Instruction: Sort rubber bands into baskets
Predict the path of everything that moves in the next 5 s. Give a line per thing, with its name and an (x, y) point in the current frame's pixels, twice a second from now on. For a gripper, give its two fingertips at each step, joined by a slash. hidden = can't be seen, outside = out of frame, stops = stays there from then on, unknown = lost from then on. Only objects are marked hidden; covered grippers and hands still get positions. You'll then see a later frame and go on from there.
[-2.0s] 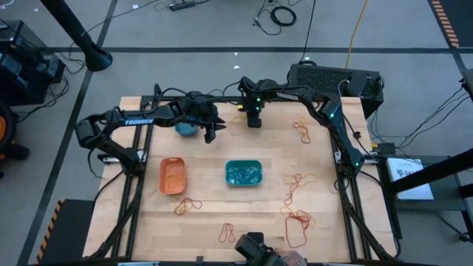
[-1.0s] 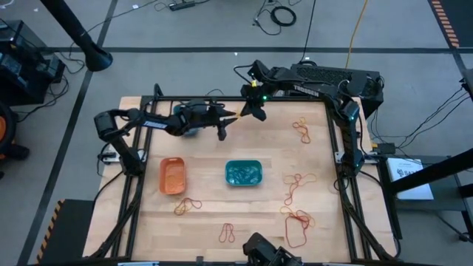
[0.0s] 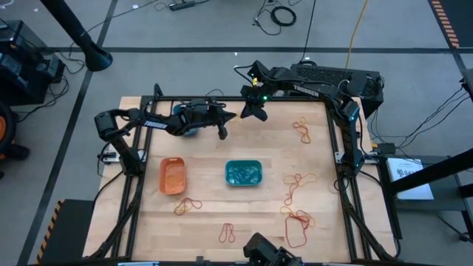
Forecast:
yellow rubber band: (236, 120) (244, 132) (243, 132) (242, 133) stops
yellow rubber band: (237, 120) (245, 130) (244, 130) (243, 131) (243, 131) (243, 131) (243, 132) (244, 136) (243, 138) stops
robot's left gripper: (236, 115)/(236, 115) (234, 116)/(234, 116) (228, 128)/(228, 128) (232, 132)/(232, 133) (234, 137)/(234, 137) (234, 140)/(234, 140) (234, 141)/(234, 141) (240, 140)/(240, 141) (241, 137)/(241, 145) (242, 138)/(242, 146) (243, 141)/(243, 146)
robot's right gripper: (241, 117)/(241, 117) (253, 115)/(253, 112) (259, 120)/(259, 117) (256, 131)/(255, 127) (254, 126)/(253, 122) (261, 129)/(261, 127) (254, 133)/(254, 133) (248, 141)/(248, 141) stops

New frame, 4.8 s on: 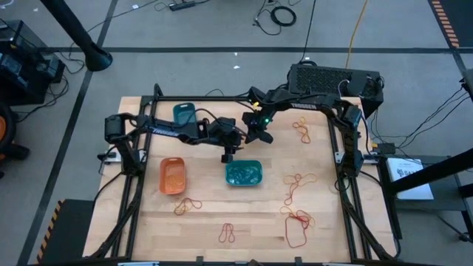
yellow rubber band: (242, 140) (242, 140) (236, 143) (198, 153) (189, 162) (179, 171) (175, 178) stops
robot's left gripper: (244, 139)/(243, 148) (243, 144)/(243, 144) (237, 140)/(237, 140) (194, 150)/(194, 150) (162, 168)/(162, 168) (167, 167)/(168, 168) (171, 159)/(173, 162) (210, 142)/(211, 146) (232, 151)/(232, 156) (241, 151)/(241, 155) (241, 148)/(241, 152)
robot's right gripper: (245, 143)/(245, 143) (245, 142)/(245, 142) (252, 133)/(251, 130) (256, 130)/(253, 128) (254, 138)/(250, 135) (254, 140)/(251, 137) (255, 147)/(253, 144) (265, 151)/(264, 148) (293, 172)/(294, 169) (299, 184)/(302, 180) (298, 187)/(299, 182)

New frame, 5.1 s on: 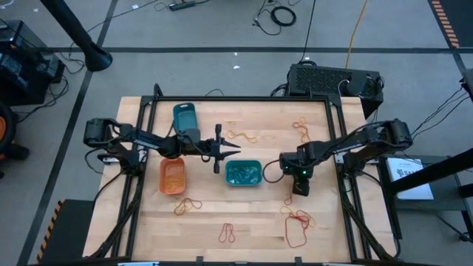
yellow rubber band: (300, 180) (299, 180) hidden (273, 184) (268, 182) (259, 178) (259, 177) (250, 174) (191, 167) (177, 170) (175, 175)
red rubber band: (293, 189) (293, 189) (292, 190) (285, 191) (279, 193) (274, 194) stops
robot's left gripper: (241, 148)/(241, 152) (241, 148)/(240, 152) (241, 148)/(240, 152) (240, 158)/(239, 162) (245, 173)/(243, 176) (262, 169)/(260, 173) (261, 170)/(261, 170) (251, 163)/(251, 163) (193, 158)/(193, 158) (169, 162)/(169, 162) (160, 168)/(160, 168)
robot's right gripper: (299, 187)/(300, 182) (301, 189)/(302, 184) (300, 190)/(300, 190) (284, 191)/(284, 191) (264, 180)/(264, 180) (262, 177)/(262, 177) (263, 178)/(263, 178) (268, 177)/(265, 172) (271, 178)/(268, 172) (270, 178)/(266, 172) (274, 178)/(271, 172)

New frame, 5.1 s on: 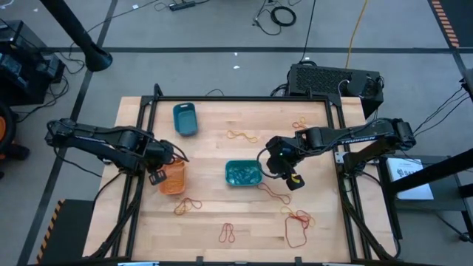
robot's left gripper: (160, 168)/(160, 168) (160, 170)/(160, 170) (160, 170)/(160, 170) (162, 165)/(164, 168) (171, 165)/(172, 168) (219, 166)/(219, 170) (228, 160)/(228, 164) (226, 155)/(226, 159) (226, 156)/(226, 160) (226, 159)/(226, 163) (226, 160)/(225, 164)
robot's right gripper: (274, 178)/(271, 172) (280, 170)/(278, 164) (281, 152)/(279, 146) (292, 134)/(292, 129) (298, 128)/(300, 124) (298, 131)/(300, 127) (298, 132)/(301, 128) (299, 132)/(300, 130) (299, 121)/(299, 121) (298, 131)/(300, 128) (299, 135)/(303, 130)

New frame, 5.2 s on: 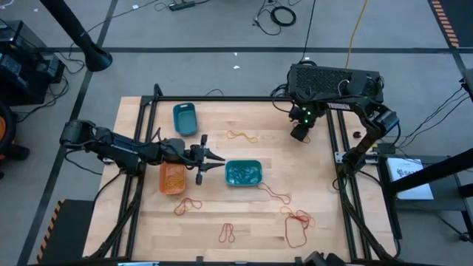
orange-red rubber band: (302, 132) (299, 127) (292, 120) (309, 138) (297, 141) (292, 147) (290, 151) (290, 152) (290, 152) (286, 152) (280, 143)
yellow rubber band: hidden hidden (298, 116) (306, 133) (296, 138) (292, 142) (290, 144) (289, 145) (288, 146) (285, 147) (281, 139)
robot's left gripper: (226, 160)/(225, 164) (226, 160)/(225, 164) (226, 160)/(225, 164) (226, 160)/(225, 164) (238, 155)/(237, 159) (275, 142)/(274, 147) (289, 133)/(288, 147) (290, 136)/(288, 150) (289, 139)/(288, 148) (288, 141)/(287, 142) (285, 131)/(285, 131)
robot's right gripper: (300, 133)/(302, 130) (298, 124)/(298, 124) (298, 113)/(298, 113) (303, 120)/(303, 120) (293, 133)/(293, 133) (292, 136)/(292, 136) (291, 141)/(291, 141) (290, 145)/(290, 145) (289, 146)/(289, 146) (290, 141)/(290, 138) (291, 144)/(291, 137)

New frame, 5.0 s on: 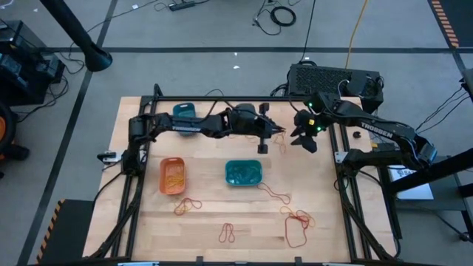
orange-red rubber band: (280, 143) (280, 143) (277, 140) (278, 139) (277, 129) (273, 125) (271, 123) (281, 128) (281, 132) (286, 132) (285, 118)
yellow rubber band: (281, 139) (279, 139) (276, 137) (275, 134) (271, 128) (266, 125) (263, 123) (275, 126) (275, 130) (282, 135) (284, 126)
robot's left gripper: (285, 131)/(285, 131) (284, 132)/(284, 132) (283, 130)/(283, 130) (272, 126)/(272, 127) (260, 124)/(260, 125) (246, 117)/(246, 118) (237, 116)/(236, 117) (265, 117)/(265, 118) (265, 120)/(264, 125) (261, 120)/(260, 131) (260, 122)/(259, 133)
robot's right gripper: (291, 144)/(291, 137) (283, 152)/(280, 144) (278, 147)/(277, 142) (284, 137)/(284, 137) (291, 128)/(291, 128) (295, 125)/(295, 125) (297, 126)/(297, 125) (294, 129)/(294, 128) (294, 129)/(294, 129) (292, 127)/(292, 127) (288, 106)/(288, 106)

